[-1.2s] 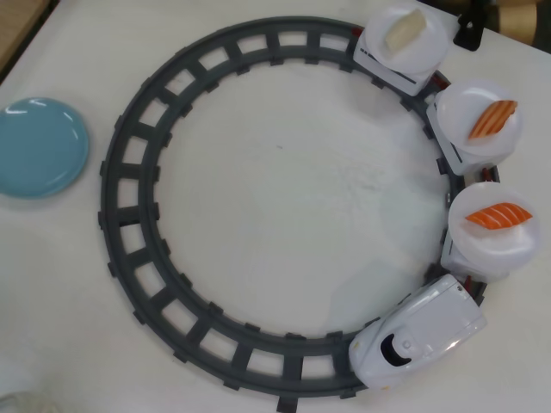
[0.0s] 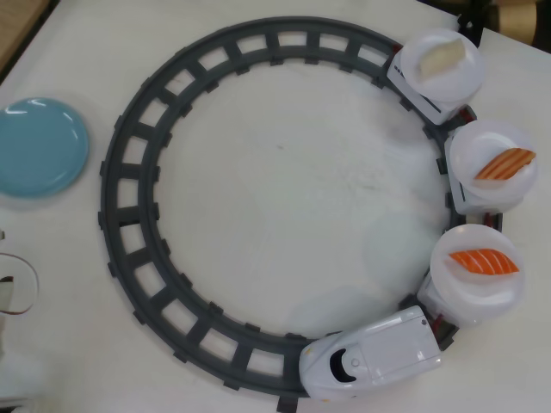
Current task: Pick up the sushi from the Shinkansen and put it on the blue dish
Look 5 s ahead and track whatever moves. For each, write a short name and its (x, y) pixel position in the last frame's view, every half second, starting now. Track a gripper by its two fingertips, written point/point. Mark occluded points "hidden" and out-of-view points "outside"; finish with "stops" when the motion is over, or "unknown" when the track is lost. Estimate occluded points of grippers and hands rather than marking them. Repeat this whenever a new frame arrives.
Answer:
orange salmon sushi with white stripes: (485, 262) (474, 281) (462, 297) (447, 313) (429, 327) (410, 340) (390, 348) (368, 356) (345, 360) (322, 361) (299, 363)
orange sushi with brown stripes: (505, 164) (508, 186) (507, 206) (502, 227) (496, 248) (489, 268) (477, 287) (465, 305) (449, 320) (430, 333) (411, 347)
white squid sushi: (442, 59) (455, 72) (467, 87) (477, 103) (486, 121) (494, 139) (498, 160) (501, 179) (500, 199) (498, 219) (495, 239)
white toy Shinkansen train: (370, 355) (348, 361) (325, 364) (301, 364) (277, 360) (254, 357) (234, 349) (216, 340) (199, 328) (182, 314) (164, 300)
white round plate on train car: (478, 272) (467, 289) (454, 304) (437, 318) (419, 331) (401, 343) (380, 351) (358, 358) (336, 360) (315, 362) (293, 363)
white round plate on train car: (493, 162) (496, 181) (496, 200) (494, 219) (489, 239) (484, 258) (474, 277) (463, 293) (448, 308) (431, 322) (414, 335)
white round plate on train car: (442, 65) (454, 79) (465, 95) (474, 111) (482, 130) (490, 149) (495, 168) (497, 186) (496, 206) (492, 226) (489, 246)
white robot gripper: (3, 234)/(11, 280) (78, 238)/(75, 283) (130, 237)/(118, 280) (182, 249)/(169, 291) (235, 301)/(229, 344) (290, 344)/(285, 391) (322, 333)/(307, 386) (337, 319)/(321, 372) (337, 323)/(319, 368) (326, 336)/(306, 369) (314, 349)/(292, 369)

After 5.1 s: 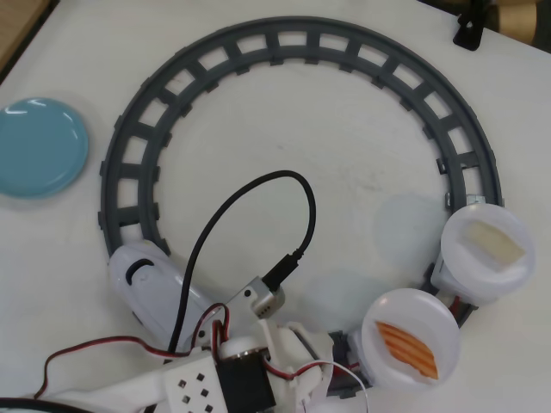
orange salmon sushi with white stripes: (294, 363) (272, 359) (247, 332) (173, 270) (99, 207) (25, 145) (19, 145) (18, 145) (21, 146) stops
orange sushi with brown stripes: (407, 349) (393, 356) (372, 363) (347, 365) (323, 368) (298, 370) (272, 366) (247, 358) (223, 349) (202, 336) (183, 322)
white squid sushi: (495, 244) (489, 256) (480, 273) (466, 289) (452, 305) (438, 321) (419, 334) (398, 344) (376, 353) (353, 358) (329, 361)
white toy Shinkansen train: (161, 297) (151, 284) (140, 271) (136, 252) (131, 232) (127, 213) (124, 192) (124, 173) (125, 155) (130, 138) (137, 122)
white round plate on train car: (288, 363) (268, 360) (249, 355) (227, 343) (205, 330) (183, 318) (167, 302) (153, 285) (140, 267) (131, 248) (125, 228)
white round plate on train car: (411, 338) (398, 344) (378, 352) (354, 356) (331, 359) (307, 363) (283, 361) (259, 355) (236, 348) (216, 337) (197, 325)
white round plate on train car: (488, 250) (482, 262) (474, 278) (459, 294) (445, 309) (430, 325) (411, 338) (390, 347) (368, 355) (345, 359) (321, 361)
white robot gripper: (312, 351)/(289, 369) (284, 353)/(262, 361) (260, 326)/(238, 337) (181, 270)/(167, 268) (102, 215)/(96, 199) (23, 159)/(25, 130) (18, 158)/(19, 131) (18, 159)/(18, 127) (20, 162)/(21, 121) outside outside

